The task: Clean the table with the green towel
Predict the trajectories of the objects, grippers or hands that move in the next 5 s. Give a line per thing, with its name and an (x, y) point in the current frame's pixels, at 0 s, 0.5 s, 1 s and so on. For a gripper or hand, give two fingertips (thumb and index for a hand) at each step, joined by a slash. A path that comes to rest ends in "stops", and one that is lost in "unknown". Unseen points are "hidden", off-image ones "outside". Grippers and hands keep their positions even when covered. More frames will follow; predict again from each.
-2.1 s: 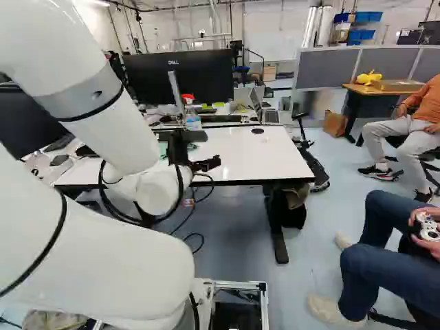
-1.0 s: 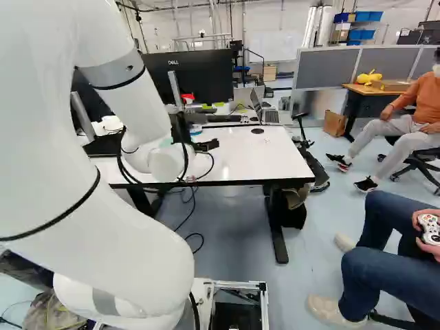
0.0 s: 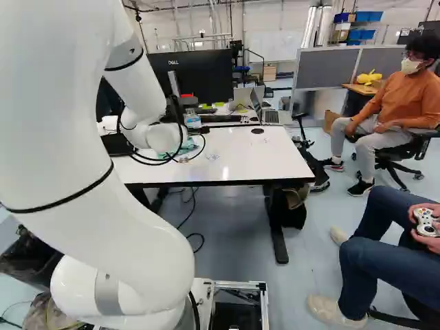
hand of person in orange sweater on the left: (353, 132)/(346, 135) (335, 119)/(329, 122) (302, 104)/(295, 104) (282, 105)/(274, 105) (280, 107)/(271, 107) (304, 90)/(298, 91) (342, 104)/(334, 107) (371, 114)/(369, 118) (388, 114)/(387, 120) (402, 112)/(401, 118) (412, 112)/(410, 118)
hand of person in orange sweater on the right: (379, 126)/(374, 131) (369, 127)/(364, 132) (366, 130)/(361, 135) (369, 134)/(366, 141) (368, 136)/(365, 143) (368, 136)/(366, 143) (369, 133)/(365, 139) (380, 116)/(373, 120) (394, 118)/(387, 120) (408, 117)/(402, 120) (418, 116)/(413, 119)
hand of person in blue jeans on the left: (426, 232)/(411, 231) (430, 234)/(416, 234) (435, 248)/(424, 248) (438, 264)/(430, 262) stops
hand of person in blue jeans on the right: (430, 214)/(411, 221) (428, 215)/(414, 224) (432, 226)/(420, 237) (436, 239)/(427, 250) (437, 242)/(429, 252) stops
robot's right gripper: (181, 132)/(207, 130) (179, 128)/(204, 127) (177, 129)/(201, 128) (172, 132)/(196, 132) (167, 137)/(191, 136) (167, 138)/(190, 136) (170, 142)/(193, 138) (171, 144)/(194, 140) (171, 145)/(194, 141) (175, 145)/(191, 143) (182, 145)/(184, 144)

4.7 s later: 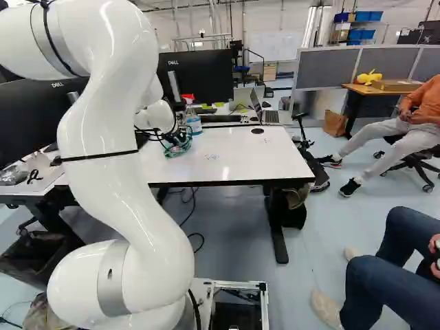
green towel: (177, 146) (177, 146) (178, 146) (179, 146) (179, 145) (184, 145) (191, 146) (197, 148) (202, 148) (206, 148) (206, 151)
hand of person in orange sweater on the left: (408, 113)/(406, 118) (415, 112)/(413, 118) (418, 112)/(416, 118) (416, 113)/(414, 118) stops
hand of person in orange sweater on the right: (414, 116)/(408, 120) (422, 116)/(416, 119) (425, 115)/(419, 118) (423, 115)/(416, 119) stops
robot's right gripper: (179, 145)/(187, 144) (182, 143)/(184, 143) (181, 141)/(183, 141) (182, 139)/(184, 139) (181, 136)/(183, 136) (183, 138)/(185, 138) (188, 138)/(191, 138) (197, 139)/(200, 139) (206, 139)/(209, 139) (208, 140)/(210, 140) (208, 145)/(210, 145)

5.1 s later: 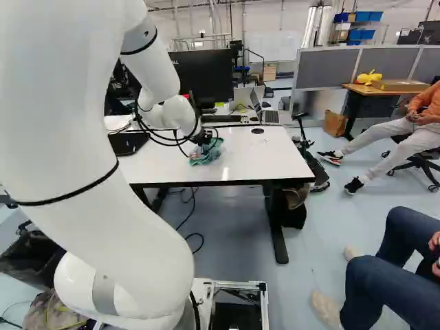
hand of person in blue jeans on the left: (439, 266)/(433, 264) (438, 266)/(424, 259) (438, 265)/(426, 259) (438, 264)/(428, 260) (439, 263)/(430, 260) (439, 262)/(430, 258) (439, 260)/(430, 255) (438, 261)/(426, 255) stops
robot's right gripper: (208, 146)/(210, 146) (208, 149)/(210, 149) (208, 154)/(210, 154) (208, 155)/(210, 155) (208, 154)/(210, 154) (215, 152)/(217, 152) (217, 156)/(220, 156) (207, 157)/(210, 157) (207, 153)/(209, 153) (214, 150)/(216, 150) (218, 154)/(220, 154)

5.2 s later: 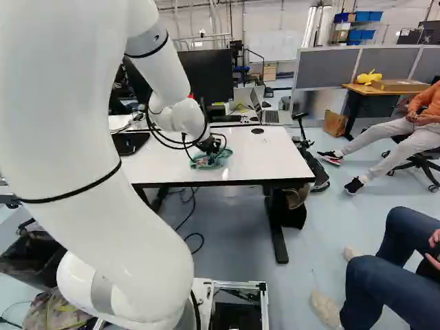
green towel: (211, 159) (203, 160) (204, 157) (205, 156) (200, 156) (190, 162) (185, 164) (185, 164) (193, 156) (199, 151) (205, 149)
hand of person in blue jeans on the left: (438, 261)/(426, 254) (437, 261)/(423, 256) (438, 263)/(428, 259) (439, 262)/(430, 256) (439, 261)/(430, 255) (439, 261)/(430, 255) (439, 261)/(430, 257) (439, 262)/(429, 259) (439, 262)/(432, 261) stops
robot's right gripper: (216, 156)/(218, 156) (207, 158)/(209, 158) (207, 153)/(210, 153) (210, 151)/(212, 151) (202, 150)/(204, 150) (192, 157)/(194, 157) (187, 156)/(190, 157) (187, 156)/(190, 156) (195, 147)/(198, 147) (201, 142)/(203, 143) (207, 139)/(209, 139)

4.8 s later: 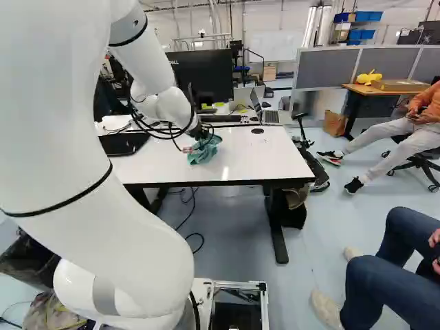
green towel: (204, 150) (207, 148) (207, 151) (206, 153) (206, 154) (206, 155) (206, 155) (206, 154) (212, 153) (215, 156) (212, 156)
hand of person in orange sweater on the left: (414, 112)/(412, 117) (411, 111)/(407, 115) (414, 106)/(409, 107) (414, 106)/(411, 108) (415, 107)/(412, 109) (414, 106)/(409, 108) (415, 107)/(414, 111) stops
hand of person in orange sweater on the right: (419, 115)/(412, 119) (419, 113)/(413, 115) (419, 109)/(413, 109) (419, 110)/(413, 110) (419, 110)/(413, 111) stops
robot's right gripper: (206, 141)/(208, 141) (208, 139)/(210, 139) (208, 145)/(211, 145) (208, 148)/(210, 148) (207, 153)/(210, 154) (207, 153)/(209, 154) (207, 155)/(209, 155) (207, 154)/(210, 154) (215, 153)/(218, 153) (220, 155)/(223, 155) (212, 159)/(214, 159)

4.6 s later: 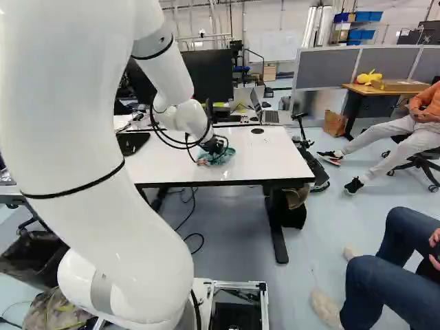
green towel: (216, 156) (211, 156) (206, 156) (206, 156) (210, 156) (214, 156) (209, 159) (208, 158) (208, 157) (207, 158) (205, 160)
hand of person in blue jeans on the left: (439, 261)/(430, 256) (439, 262)/(429, 258) (439, 264)/(429, 260) (439, 264)/(428, 260) (439, 263)/(429, 259) (439, 263)/(429, 258) (438, 268)/(428, 265) (439, 280)/(432, 276) (439, 281)/(434, 278) (439, 275)/(433, 272) (439, 273)/(432, 270)
hand of person in blue jeans on the right: (437, 235)/(431, 245) (437, 236)/(431, 247) (437, 237)/(432, 248) (437, 238)/(431, 248) (437, 237)/(431, 247) (437, 237)/(430, 247) (437, 240)/(431, 251) (437, 249)/(434, 261) (437, 249)/(435, 262) (438, 245)/(435, 258) (438, 244)/(435, 256)
robot's right gripper: (219, 156)/(221, 156) (210, 159)/(212, 159) (206, 155)/(208, 155) (209, 150)/(211, 150) (217, 149)/(220, 149) (220, 154)/(222, 154) (213, 156)/(215, 156) (213, 156)/(215, 156) (212, 150)/(214, 150) (210, 150)/(212, 150) (207, 153)/(210, 153)

